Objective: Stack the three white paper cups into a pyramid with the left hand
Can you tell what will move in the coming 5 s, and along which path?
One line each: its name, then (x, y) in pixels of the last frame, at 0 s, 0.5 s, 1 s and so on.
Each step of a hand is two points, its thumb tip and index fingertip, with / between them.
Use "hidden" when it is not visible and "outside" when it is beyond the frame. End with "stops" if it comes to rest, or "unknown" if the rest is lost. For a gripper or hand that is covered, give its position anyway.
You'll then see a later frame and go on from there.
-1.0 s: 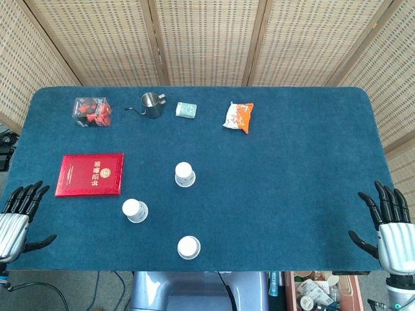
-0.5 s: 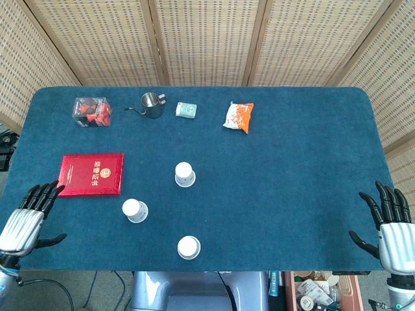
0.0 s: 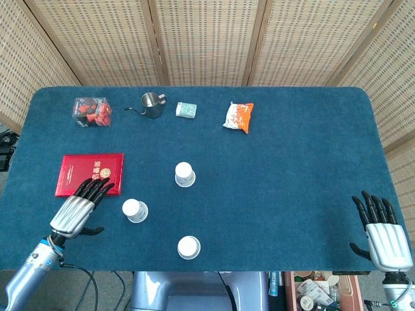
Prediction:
white paper cup: (135, 211) (135, 211) (135, 210) (145, 225) (155, 243) (160, 246) stops
left robot hand: (104, 229)/(114, 185) (130, 225)/(143, 192) (133, 220)/(140, 197) (142, 235)/(152, 214) (151, 252)/(165, 233) (154, 256)/(174, 233) (152, 242)/(176, 209) (152, 199)/(173, 161) (168, 183)/(188, 147) (180, 181)/(192, 157) (185, 180)/(193, 159)
right robot hand: (350, 244)/(353, 197) (350, 242)/(354, 194) (349, 241)/(354, 194) (348, 241)/(353, 194) (349, 241)/(354, 194) (350, 240)/(356, 194) (350, 240)/(355, 194) (352, 238)/(358, 192) (355, 234)/(363, 188) (357, 233)/(365, 187) (358, 233)/(367, 187)

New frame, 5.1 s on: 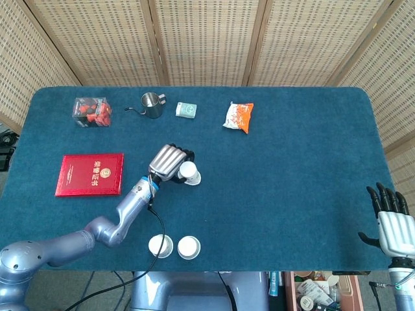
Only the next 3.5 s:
white paper cup: (190, 173) (177, 179) (165, 218) (172, 240) (175, 244) stops
left robot hand: (186, 179)/(193, 159) (171, 186)/(180, 165) (157, 224)/(172, 204) (163, 245)/(181, 227) (167, 249)/(186, 232) (165, 249)/(185, 233) (164, 252)/(196, 229) (149, 242)/(179, 207)

